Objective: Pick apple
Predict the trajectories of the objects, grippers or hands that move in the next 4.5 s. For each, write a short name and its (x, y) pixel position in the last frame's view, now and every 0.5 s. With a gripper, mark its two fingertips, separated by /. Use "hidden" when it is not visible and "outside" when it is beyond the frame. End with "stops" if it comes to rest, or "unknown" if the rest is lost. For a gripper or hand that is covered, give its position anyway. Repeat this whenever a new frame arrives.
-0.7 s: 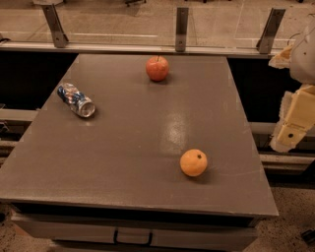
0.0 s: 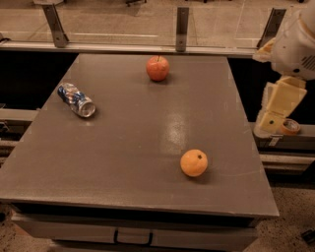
red apple: (157, 68) (157, 68) (157, 68) (157, 68) (157, 68) (157, 68) (157, 68) (156, 68) (152, 67) (139, 71)
robot gripper: (260, 133)/(254, 57) (235, 115)/(237, 50) (209, 97)/(219, 44) (186, 84)/(202, 40) (168, 81)/(185, 40) (159, 81)/(175, 48) (150, 82)/(166, 56) (146, 80)/(155, 61) (143, 77)/(149, 61) (132, 80)/(138, 64)

